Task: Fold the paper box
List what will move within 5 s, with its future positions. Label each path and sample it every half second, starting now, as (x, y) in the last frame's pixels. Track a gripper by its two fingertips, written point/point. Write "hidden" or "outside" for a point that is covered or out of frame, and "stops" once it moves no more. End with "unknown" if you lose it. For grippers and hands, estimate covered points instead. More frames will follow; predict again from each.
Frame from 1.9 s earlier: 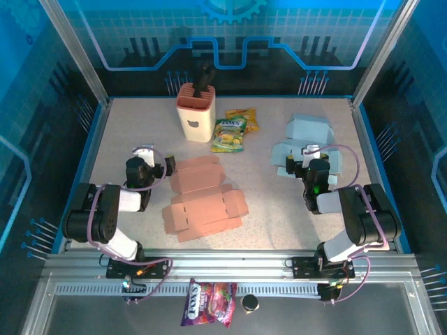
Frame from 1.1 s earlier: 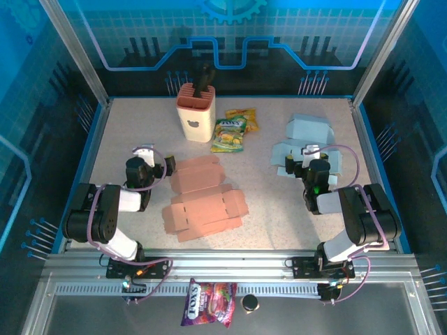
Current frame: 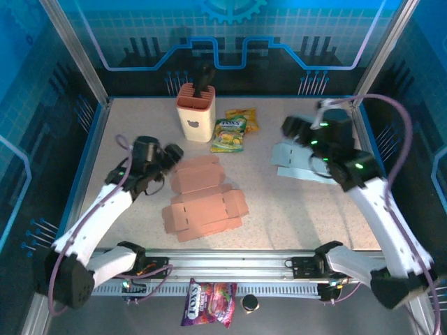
pink paper box: (204, 200) (204, 200) (207, 197) (210, 195) (213, 192) (213, 184) (213, 177) (216, 178) (219, 176) (223, 171) (228, 167)
robot's left gripper: (167, 165)/(179, 152) (167, 205)/(176, 196) (174, 205)/(179, 199) (181, 204)/(184, 200) (184, 202)/(187, 200) (181, 191)/(191, 185) (202, 201)/(216, 217) (207, 196)/(215, 207) (214, 193)/(215, 194) (223, 184)/(224, 184) (225, 180)/(225, 181)
robot's right gripper: (288, 121)/(307, 127) (249, 216)/(261, 222) (236, 209)/(243, 219) (245, 199)/(250, 209) (251, 197)/(252, 198) (252, 184)/(252, 185) (252, 170)/(252, 170) (253, 172)/(253, 172) (256, 156)/(262, 167) (244, 157)/(254, 173) (241, 161)/(245, 168)

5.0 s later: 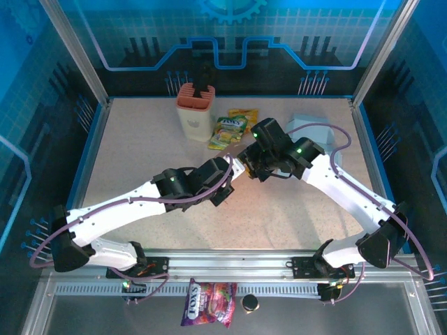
pink paper box: (228, 167) (234, 164) (241, 161) (242, 179) (232, 181) (232, 182) (232, 183) (233, 184) (233, 186) (234, 185) (237, 184)
robot's left gripper: (225, 180)/(225, 181) (224, 178)/(225, 180) (189, 132)/(208, 136) (187, 140)/(199, 135) (192, 160)/(201, 156) (203, 165)/(212, 161) (203, 164)/(214, 158) (177, 181)/(186, 177) (182, 189)/(191, 187) (189, 183)/(198, 184) (199, 183)/(207, 185)
robot's right gripper: (241, 161)/(245, 169) (242, 164)/(243, 165) (249, 143)/(249, 144) (241, 148)/(242, 149) (226, 151)/(226, 151) (224, 150)/(225, 151) (226, 152)/(226, 153) (226, 157)/(226, 157) (225, 160)/(226, 161) (223, 158)/(224, 158) (224, 156)/(224, 157)

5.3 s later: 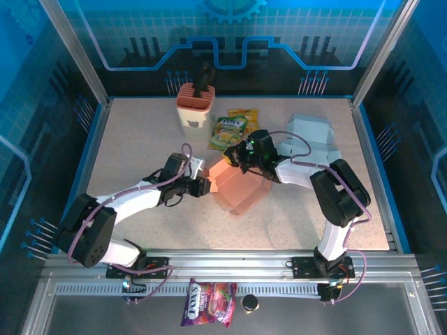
pink paper box: (237, 184) (237, 183) (237, 182) (237, 182) (237, 180) (237, 179) (236, 181) (234, 169) (237, 158) (240, 157) (241, 157)
robot's left gripper: (204, 184)/(210, 186) (207, 182)/(213, 184) (208, 182)/(214, 183) (207, 182)/(213, 183) (209, 181)/(213, 181) (211, 179)/(212, 179) (212, 175)/(212, 175) (204, 164)/(204, 164) (219, 164)/(219, 164) (224, 162)/(224, 162) (223, 164)/(223, 163)
robot's right gripper: (223, 155)/(223, 155) (223, 155)/(223, 155) (225, 157)/(225, 157) (225, 157)/(225, 158) (225, 157)/(225, 157) (226, 154)/(226, 155) (226, 152)/(229, 163) (265, 114)/(271, 129) (274, 118)/(282, 126) (263, 126)/(269, 129) (257, 130)/(263, 131)

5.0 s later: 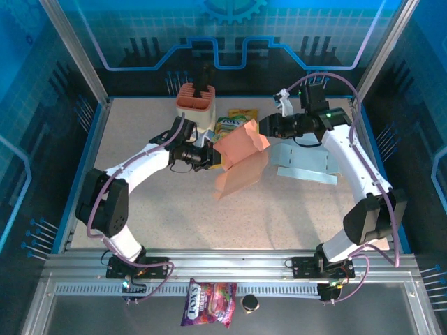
pink paper box: (241, 157) (241, 157) (241, 158) (242, 158) (244, 158) (244, 159) (245, 160) (245, 161) (244, 170) (239, 186) (239, 184)
robot's left gripper: (223, 164)/(223, 163) (223, 164)/(223, 164) (220, 166)/(221, 166) (220, 166)/(220, 166) (221, 167)/(222, 167) (222, 166)/(222, 166) (225, 165)/(225, 165) (225, 166)/(225, 166) (224, 170)/(224, 170) (222, 188)/(223, 187) (223, 186)/(225, 185)
robot's right gripper: (257, 130)/(262, 131) (249, 137)/(254, 135) (252, 135)/(252, 135) (252, 136)/(255, 134) (254, 136)/(257, 134) (255, 136)/(261, 132) (260, 133)/(260, 133) (258, 134)/(259, 133) (259, 142)/(261, 141) (257, 164)/(259, 164) (260, 166)/(261, 165)

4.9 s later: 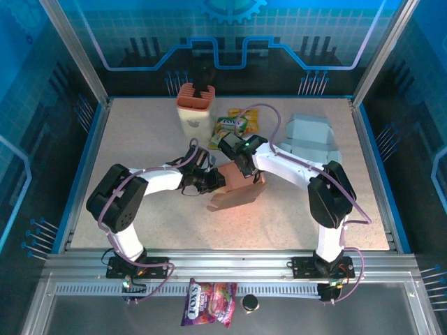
robot's left gripper: (222, 186)/(225, 185) (225, 186)/(225, 186) (225, 188)/(225, 188) (224, 188)/(226, 187) (223, 191)/(224, 190) (220, 192)/(221, 192) (210, 190)/(219, 186) (212, 187)/(222, 184) (217, 182)/(219, 182) (217, 183)/(218, 182) (210, 187)/(219, 184)
robot's right gripper: (259, 165)/(260, 165) (260, 166)/(262, 166) (261, 167)/(263, 167) (261, 168)/(262, 167) (257, 169)/(259, 169) (255, 170)/(256, 170) stops

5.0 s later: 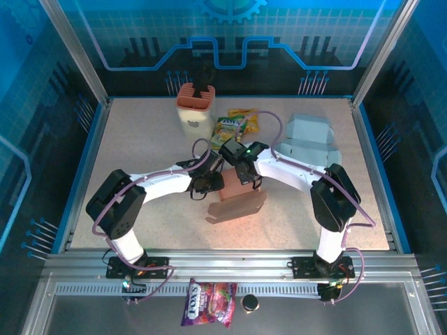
pink paper box: (238, 192) (238, 192) (245, 191) (252, 190) (242, 189) (237, 191) (238, 191) (236, 190) (237, 190) (244, 189) (248, 189)
robot's left gripper: (210, 186)/(219, 184) (212, 186)/(223, 183) (207, 181)/(218, 178) (183, 169)/(190, 164) (206, 193)/(211, 189) (212, 189)/(217, 185) (212, 189)/(218, 185) (213, 189)/(218, 185) (206, 182)/(215, 177) (199, 181)/(209, 180) (206, 184)/(216, 187)
robot's right gripper: (255, 173)/(256, 173) (256, 174)/(257, 174) (259, 175)/(260, 175) (275, 199)/(276, 200) (249, 205)/(253, 210) (248, 181)/(257, 192) (229, 168)/(241, 168) (226, 180)/(233, 179) (237, 170)/(237, 170) (249, 160)/(250, 160) (247, 158)/(250, 163)

